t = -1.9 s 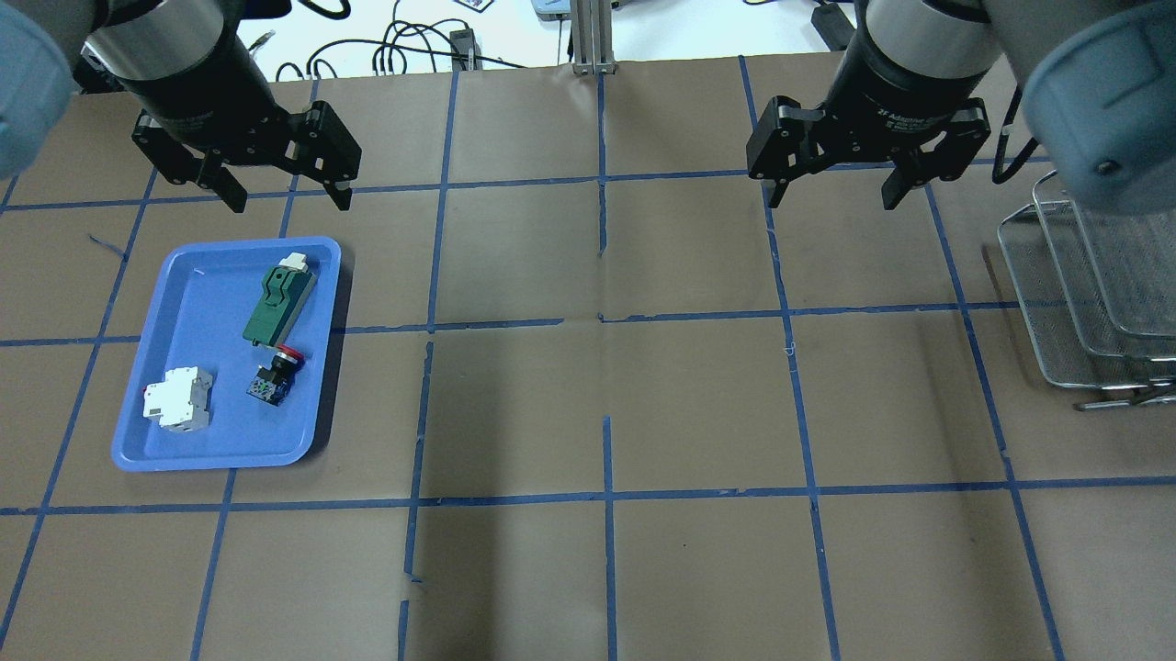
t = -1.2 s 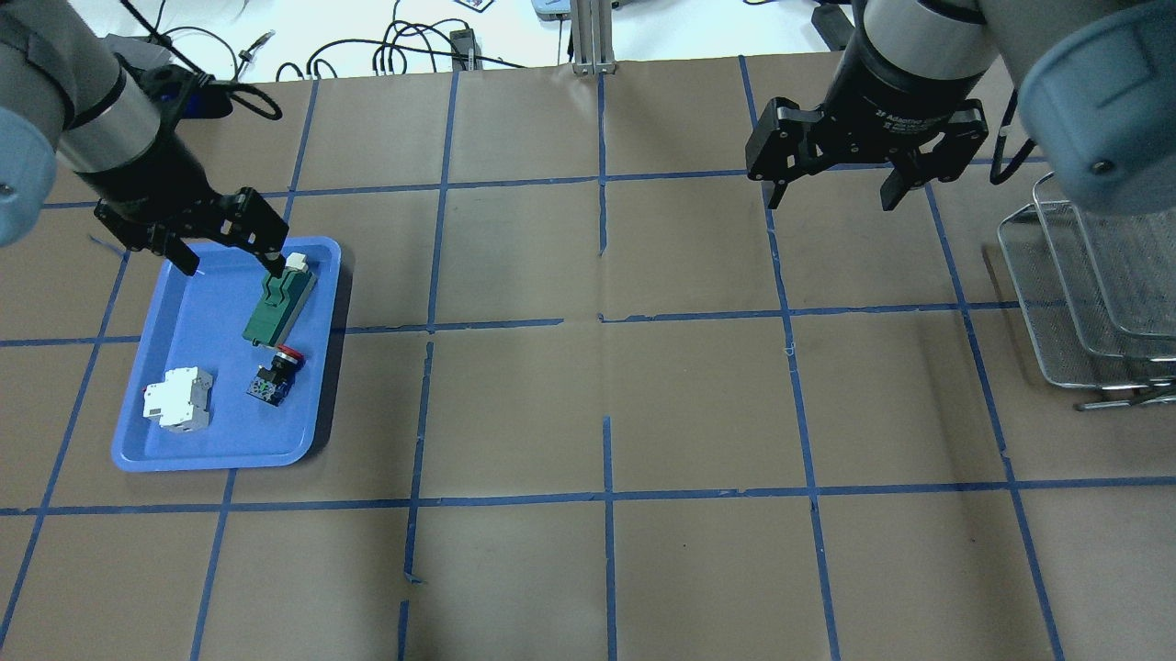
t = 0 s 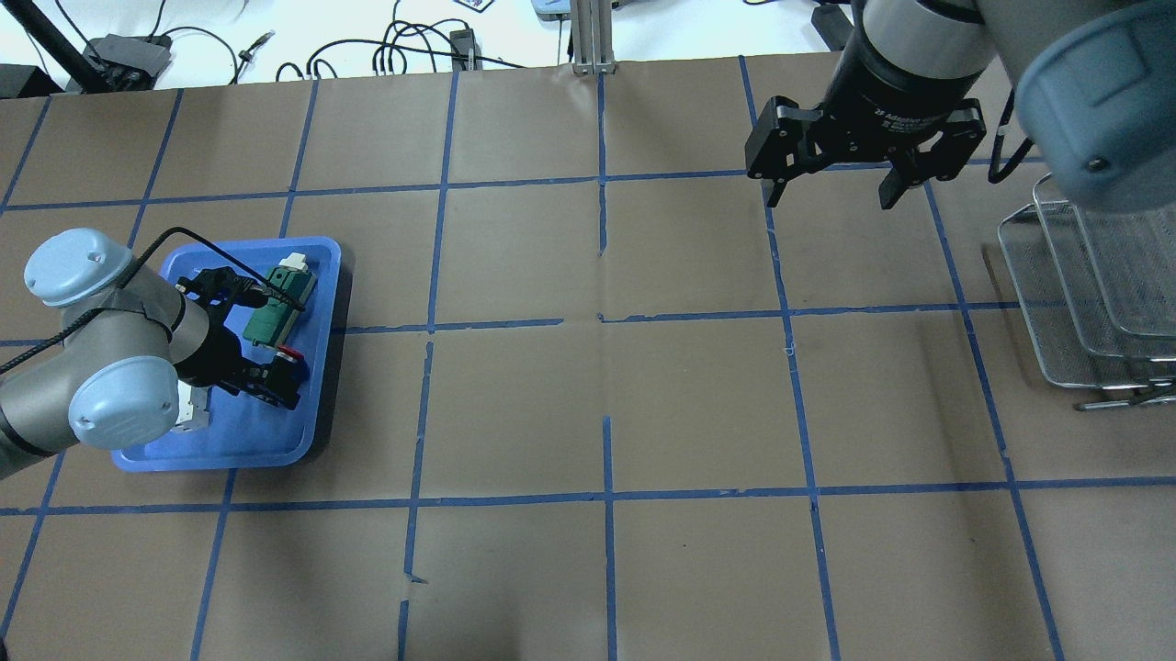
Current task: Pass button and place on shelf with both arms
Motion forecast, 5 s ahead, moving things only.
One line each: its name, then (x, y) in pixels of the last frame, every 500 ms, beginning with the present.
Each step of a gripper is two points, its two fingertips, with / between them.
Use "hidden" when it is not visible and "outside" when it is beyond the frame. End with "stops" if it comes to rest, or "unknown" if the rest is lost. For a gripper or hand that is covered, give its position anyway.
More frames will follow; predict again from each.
red-capped black push button: (274, 376) (274, 370) (301, 329) (402, 278) (556, 290) (610, 293) (611, 288) (607, 279) (612, 275) stops
robot's left gripper: (241, 389)/(295, 401) (260, 392)/(292, 400) (278, 353)/(302, 361) (373, 294)/(396, 309) (536, 295)/(552, 324) (595, 292)/(605, 326) (588, 288)/(599, 321) (580, 277)/(591, 311) (586, 275)/(597, 309) stops
robot's right gripper: (771, 197)/(875, 200) (773, 196)/(876, 198) (773, 197)/(877, 200) (774, 195)/(878, 198) (778, 192)/(881, 195) (832, 163)/(931, 177) (847, 173)/(928, 205) (761, 235)/(818, 278) (683, 244)/(731, 288) (650, 248)/(699, 286) (640, 246)/(685, 286)

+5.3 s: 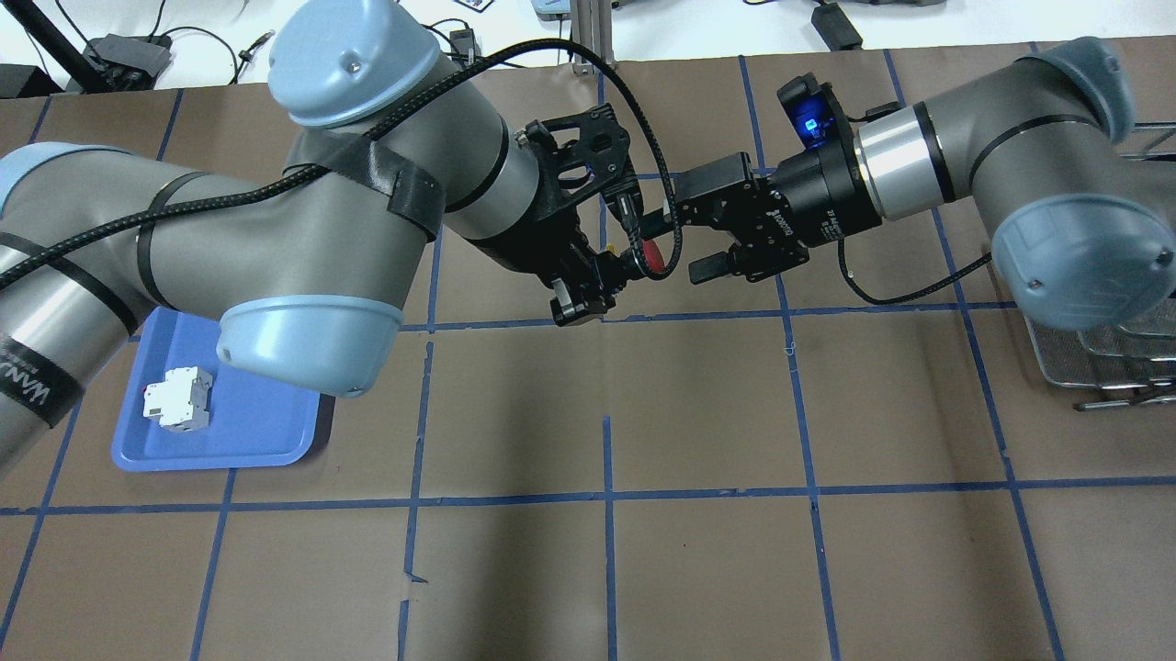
red-capped black push button: (621, 268) (621, 268) (622, 268) (623, 265) (625, 258) (631, 253) (740, 237) (848, 222) (1047, 217) (1137, 232) (1167, 255)
robot's left gripper: (594, 270)/(605, 305) (595, 269)/(605, 304) (595, 268)/(605, 303) (595, 267)/(606, 302) (590, 256)/(606, 308) (563, 232)/(590, 310) (429, 203)/(477, 255) (306, 220)/(378, 243) (250, 227)/(339, 227) (270, 228)/(365, 229) (269, 229)/(364, 231)
robot's right gripper: (640, 230)/(686, 272) (628, 225)/(676, 271) (614, 235)/(662, 278) (618, 243)/(641, 264) (619, 237)/(642, 257) (630, 231)/(654, 250) (707, 228)/(738, 235) (831, 207)/(869, 201) (1028, 191)/(1072, 183) outside outside

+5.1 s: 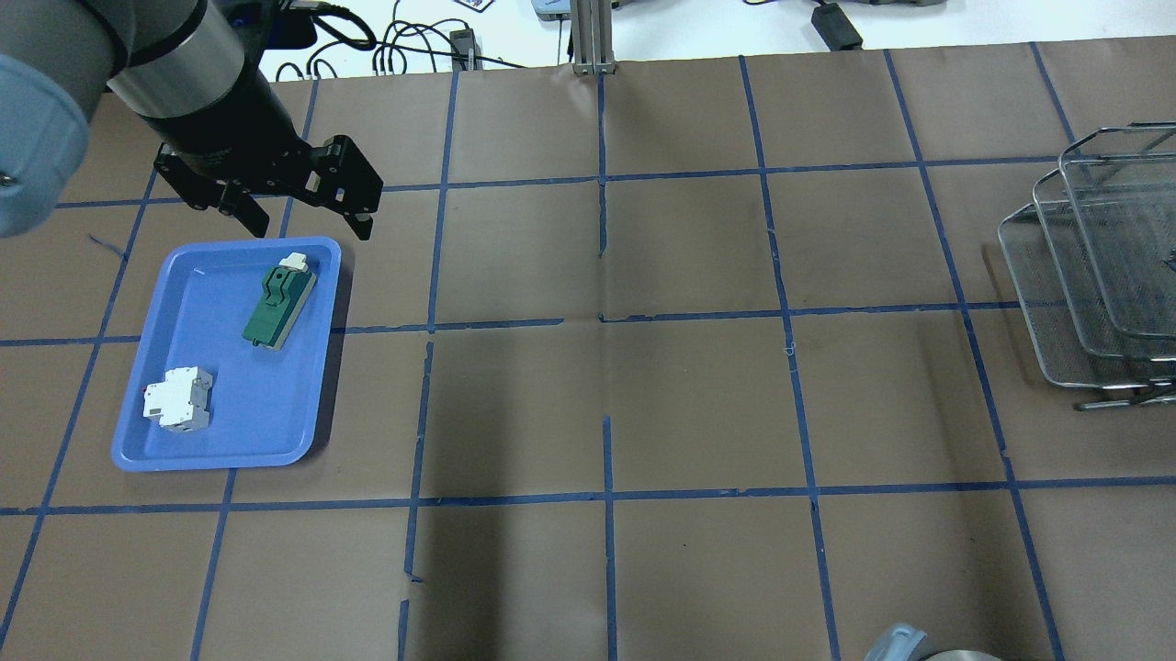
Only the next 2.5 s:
robot's right gripper: outside outside outside outside (1154, 148)/outside (938, 116)/(1021, 102)

